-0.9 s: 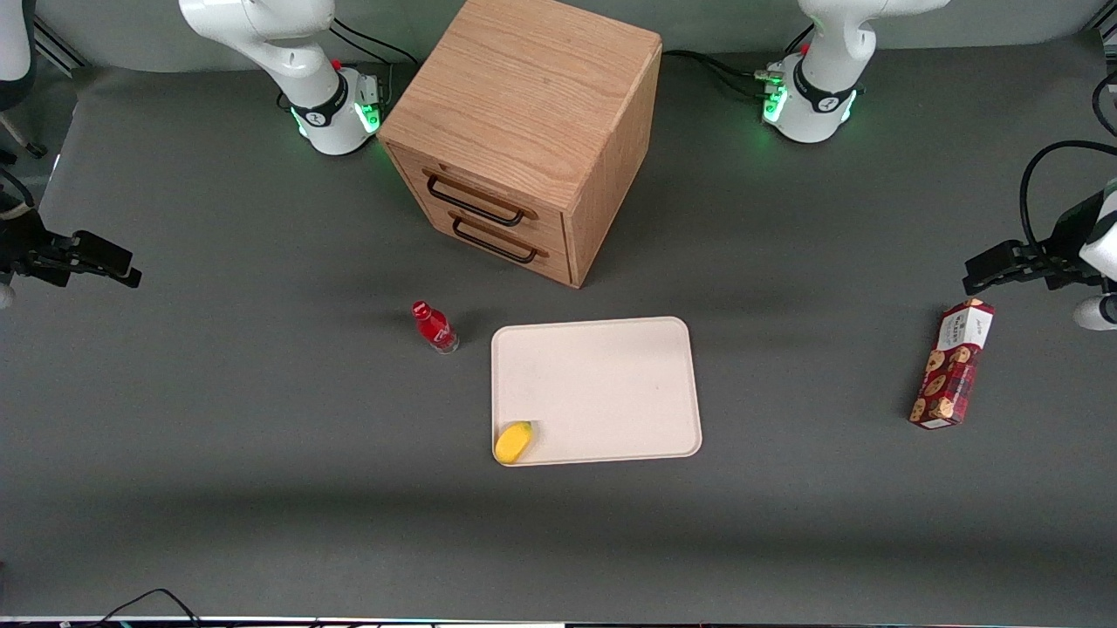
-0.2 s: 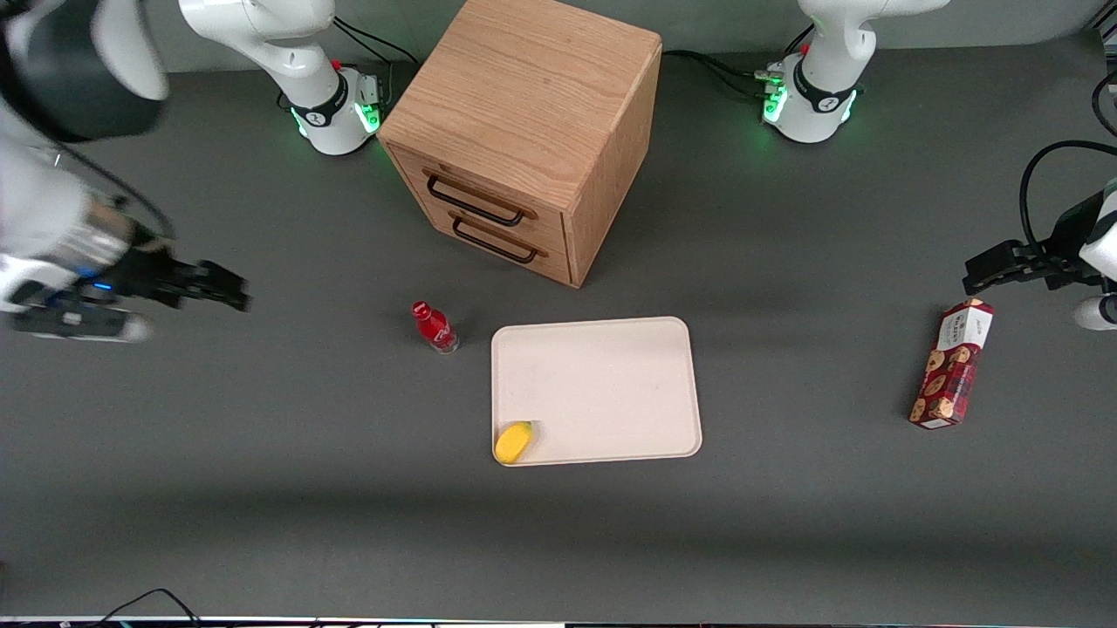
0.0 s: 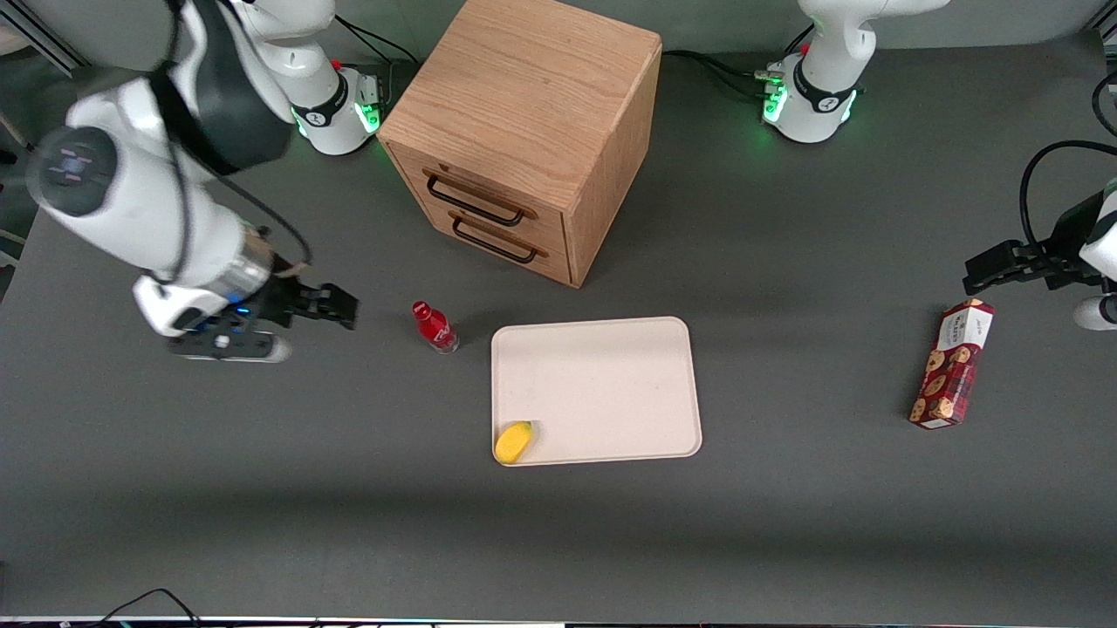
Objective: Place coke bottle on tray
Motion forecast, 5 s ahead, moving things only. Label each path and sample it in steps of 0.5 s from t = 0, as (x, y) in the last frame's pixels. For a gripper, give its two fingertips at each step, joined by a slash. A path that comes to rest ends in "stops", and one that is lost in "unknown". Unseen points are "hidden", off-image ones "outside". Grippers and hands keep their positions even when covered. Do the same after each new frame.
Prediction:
red coke bottle: (435, 326) (435, 326) (435, 326) (435, 326) (432, 325) (415, 319) (397, 312) (443, 333) (510, 363) (517, 373) (518, 374)
gripper: (289, 321)/(348, 323) (397, 329)/(450, 333) (404, 316)/(455, 318) (407, 312)/(456, 314) (411, 316)/(442, 317) (417, 317)/(435, 318) (369, 302)/(390, 306) (419, 277)/(441, 282) (492, 340)/(512, 346) (507, 360)/(526, 365) (503, 359)/(524, 364)

